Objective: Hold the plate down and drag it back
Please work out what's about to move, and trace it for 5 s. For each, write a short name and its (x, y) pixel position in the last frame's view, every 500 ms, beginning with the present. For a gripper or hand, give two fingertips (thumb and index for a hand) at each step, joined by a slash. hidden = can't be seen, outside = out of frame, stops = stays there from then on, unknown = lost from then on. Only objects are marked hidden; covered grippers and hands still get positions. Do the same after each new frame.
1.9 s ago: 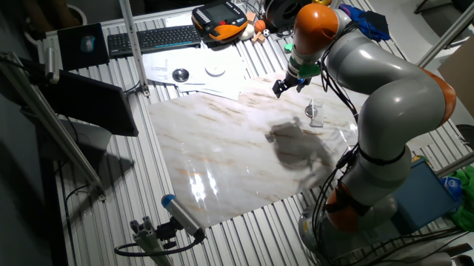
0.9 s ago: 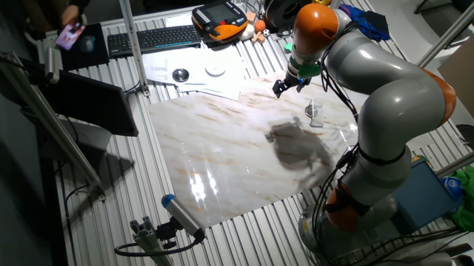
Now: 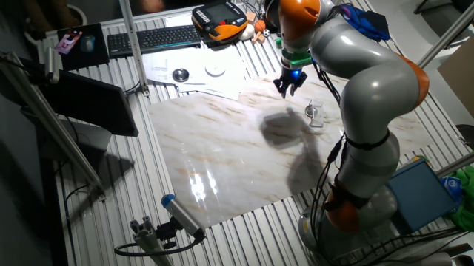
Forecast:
human hand: (160, 9)/(150, 12) (176, 8)/(164, 10) stops
gripper: (283, 97)/(290, 95) (286, 96)/(287, 96) (286, 96)/(286, 96) (287, 96)/(287, 96) (290, 96)/(290, 96) (296, 97)/(296, 97) (297, 102)/(297, 102) (297, 102)/(297, 102) (297, 102)/(297, 102) (300, 104)/(300, 104) (302, 106)/(302, 106)

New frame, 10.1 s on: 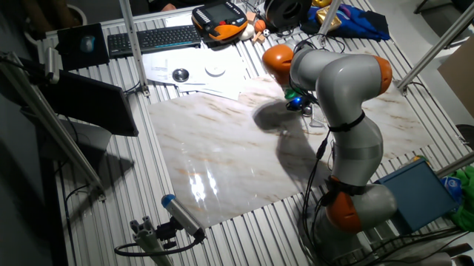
small round metal plate: (307, 112) (304, 112) (302, 112) (300, 112) (300, 112) (298, 112) (295, 113) (292, 113) (288, 115) stops
gripper: (302, 112)/(302, 112) (299, 112)/(299, 112) (296, 112)/(296, 112) (295, 112)/(295, 112) (295, 111)/(295, 111) (293, 112)/(293, 112) (290, 113)/(290, 113) (287, 113)/(287, 113) (283, 114)/(283, 114) stops

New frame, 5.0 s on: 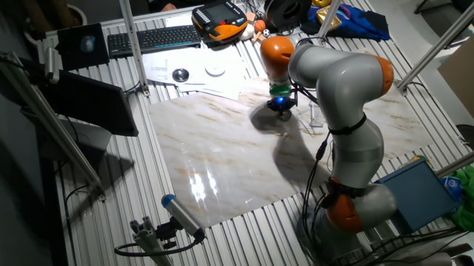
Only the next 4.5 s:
small round metal plate: (285, 115) (285, 115) (285, 115) (284, 115) (282, 115) (280, 116) (277, 116) stops
human hand: (176, 8)/(164, 10) (176, 8)/(164, 10) (176, 8)/(164, 10) (176, 8)/(164, 10) (176, 8)/(164, 10) (176, 8)/(164, 10) (176, 8)/(164, 10) (176, 8)/(164, 10) (176, 7)/(168, 10) (178, 4)/(174, 10)
gripper: (280, 115)/(280, 115) (281, 114)/(281, 114) (281, 114)/(281, 114) (280, 115)/(280, 115) (277, 115)/(277, 115) (275, 115)/(275, 115) (272, 116)/(272, 116) (271, 113)/(271, 113) (283, 107)/(283, 107) (293, 101)/(293, 101)

